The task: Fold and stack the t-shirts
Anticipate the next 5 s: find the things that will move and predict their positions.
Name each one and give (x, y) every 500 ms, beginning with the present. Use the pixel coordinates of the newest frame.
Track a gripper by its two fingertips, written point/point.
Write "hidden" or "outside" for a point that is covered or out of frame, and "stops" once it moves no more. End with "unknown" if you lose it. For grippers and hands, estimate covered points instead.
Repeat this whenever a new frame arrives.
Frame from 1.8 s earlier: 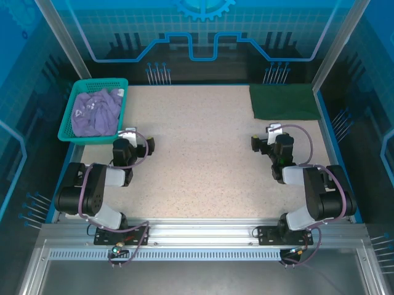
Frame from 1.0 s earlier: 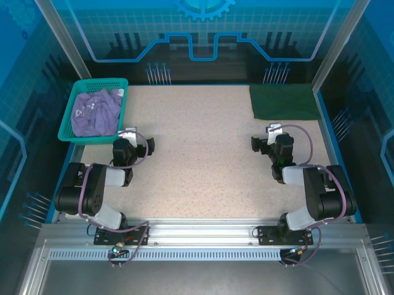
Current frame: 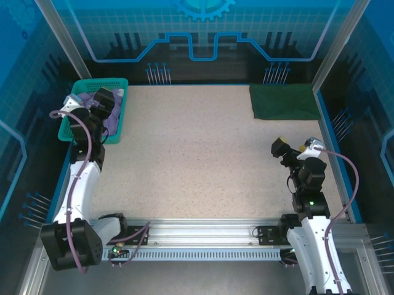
purple t-shirt with white lettering: (97, 113) (97, 113) (97, 113) (97, 113) (97, 113) (97, 112) (99, 108) (149, 93) (153, 131) stops
robot's left gripper: (93, 107)/(104, 91) (102, 111)/(114, 94) (96, 121)/(109, 112) (98, 119)/(105, 114) (100, 122)/(107, 116) (103, 124)/(103, 124) (96, 78)/(96, 78) (168, 56)/(169, 56) (180, 113)/(199, 109) (151, 169)/(164, 161) (161, 171)/(170, 163)
robot's right gripper: (280, 138)/(299, 146) (204, 147)/(217, 142) (195, 158)/(205, 152) (195, 156)/(205, 151) (196, 156)/(206, 152) (195, 156)/(205, 152) (196, 156)/(205, 152) (213, 142)/(226, 141) (242, 142)/(258, 147) (224, 145)/(240, 148) (222, 143)/(233, 146)

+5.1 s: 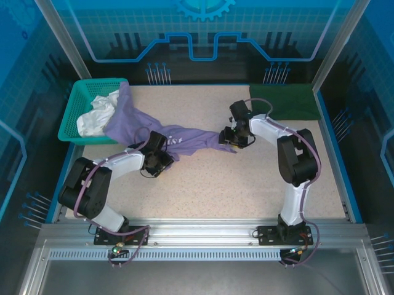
purple t-shirt with white lettering: (154, 131) (154, 131) (165, 112) (175, 93) (184, 106) (188, 138) (198, 133) (200, 130) (201, 128) (198, 139) (195, 147)
robot's left gripper: (161, 170)/(169, 164) (161, 170)/(165, 167) (163, 165)/(164, 165) (162, 100)/(162, 100) (127, 61)/(128, 61) (119, 69)/(120, 69) (137, 62)/(138, 61) (137, 20)/(137, 19) (136, 121)/(136, 121) (120, 173)/(128, 163) (151, 138)/(159, 133)
robot's right gripper: (222, 143)/(232, 146) (225, 146)/(228, 147) (225, 147)/(225, 147) (234, 114)/(235, 114) (273, 82)/(273, 82) (284, 88)/(284, 88) (266, 76)/(267, 76) (276, 34)/(276, 34) (269, 124)/(270, 124) (258, 165)/(264, 168) (242, 127)/(250, 129)

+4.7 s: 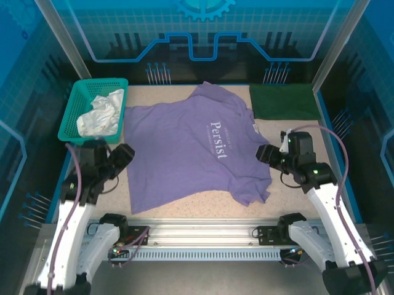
robot's left gripper: (121, 160)/(130, 150) (161, 128)/(167, 124) (147, 133)/(153, 129) (142, 133)/(148, 130) (141, 108)/(154, 102) (138, 154)/(152, 147) (133, 197)/(144, 190) (133, 208)/(143, 201) (134, 207)/(141, 202) (137, 200)/(137, 199) (135, 188)/(136, 188)
robot's right gripper: (259, 152)/(270, 157) (231, 112)/(237, 114) (223, 103)/(227, 104) (229, 99)/(233, 102) (223, 96)/(232, 102) (246, 145)/(258, 151) (260, 187)/(270, 193) (253, 201)/(263, 206) (254, 197)/(263, 203) (259, 197)/(261, 198) (261, 188)/(262, 189)

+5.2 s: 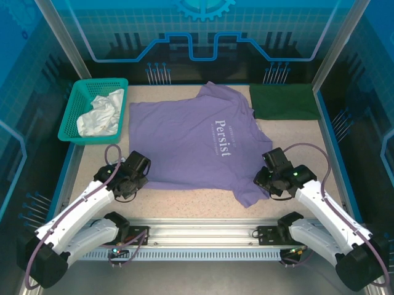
robot's right gripper: (258, 181)/(264, 184) (261, 196)/(268, 202) (265, 201)/(265, 201) (250, 191)/(258, 195) (244, 201)/(254, 203) (244, 201)/(249, 202) (245, 206)/(246, 206) (245, 195)/(245, 195) (241, 206)/(253, 208) (235, 205)/(244, 206) (238, 206)/(239, 206)

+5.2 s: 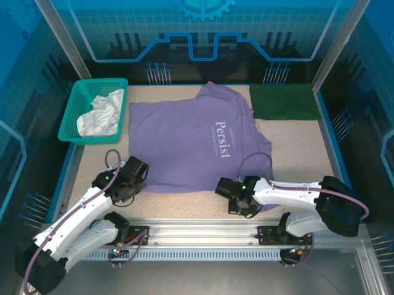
purple t-shirt with white lettering: (201, 146) (201, 141) (202, 137) (201, 134) (199, 133) (199, 133) (199, 133) (200, 142) (201, 146) stops
robot's left gripper: (134, 186)/(135, 186) (134, 186)/(134, 186) (131, 172)/(131, 171) (130, 155)/(130, 155) (124, 147)/(136, 136) (149, 155)/(157, 150) (141, 168)/(150, 162) (134, 178)/(143, 172) (129, 186)/(138, 179) (152, 171)/(160, 167) (156, 175)/(165, 171)
robot's right gripper: (240, 210)/(241, 210) (237, 209)/(238, 209) (236, 169)/(237, 169) (229, 140)/(229, 140) (229, 133)/(240, 136) (252, 151)/(255, 153) (252, 157)/(257, 161) (250, 170)/(256, 176) (255, 184)/(265, 194) (237, 188)/(246, 188) (229, 194)/(238, 192)

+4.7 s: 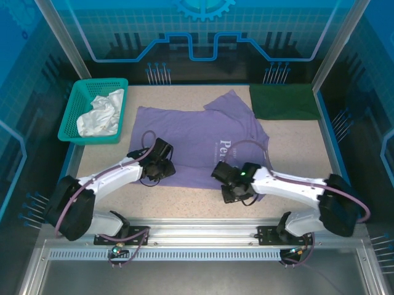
robot's left gripper: (162, 174)/(170, 171) (149, 179)/(159, 175) (145, 179)/(154, 175) (143, 179)/(152, 175) (143, 179)/(152, 174) (142, 179)/(151, 174) (138, 179)/(147, 175) (135, 180)/(145, 175) (134, 181)/(144, 176) (133, 181)/(143, 175) (136, 176)/(149, 169)
robot's right gripper: (229, 196)/(238, 194) (229, 195)/(237, 193) (229, 194)/(233, 193) (230, 194)/(231, 193) (241, 178)/(241, 178) (251, 164)/(251, 164) (255, 160)/(256, 160) (256, 154)/(256, 154) (256, 144)/(257, 144) (250, 138)/(251, 138) (244, 134)/(247, 134)

